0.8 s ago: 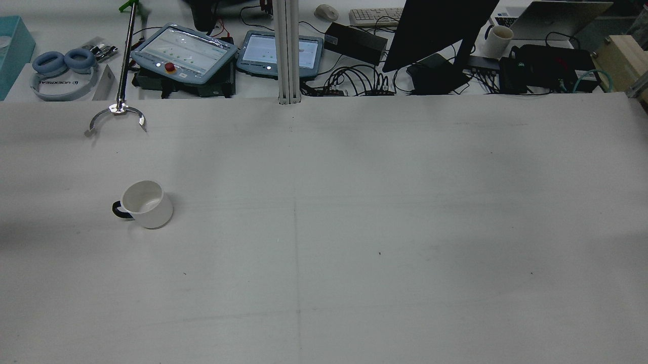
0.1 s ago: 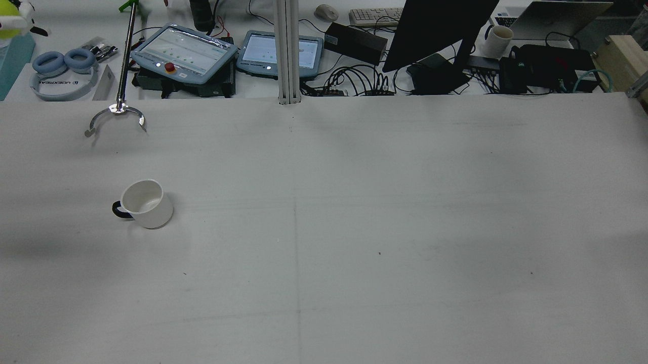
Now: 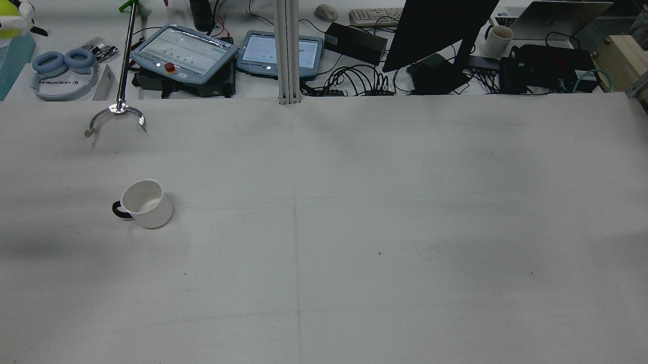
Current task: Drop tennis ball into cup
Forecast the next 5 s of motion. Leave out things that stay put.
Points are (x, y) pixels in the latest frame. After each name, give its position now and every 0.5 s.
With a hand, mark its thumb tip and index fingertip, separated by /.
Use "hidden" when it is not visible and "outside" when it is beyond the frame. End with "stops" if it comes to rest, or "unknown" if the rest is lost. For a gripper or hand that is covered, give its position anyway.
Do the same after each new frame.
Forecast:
yellow tennis ball: (2, 18) (59, 64) (98, 134) (116, 155) (119, 157) (122, 159) (127, 164) (144, 198) (146, 201) stops
black and white robot hand: (27, 23)/(34, 9) (90, 72)/(93, 63) (121, 144)/(127, 137) (136, 164)/(142, 157) (140, 167)/(144, 157) (144, 170)/(147, 158) (148, 172)/(151, 156) (146, 167)/(170, 128) (124, 131)/(151, 85) (91, 80)/(113, 33) (69, 48)/(86, 0)

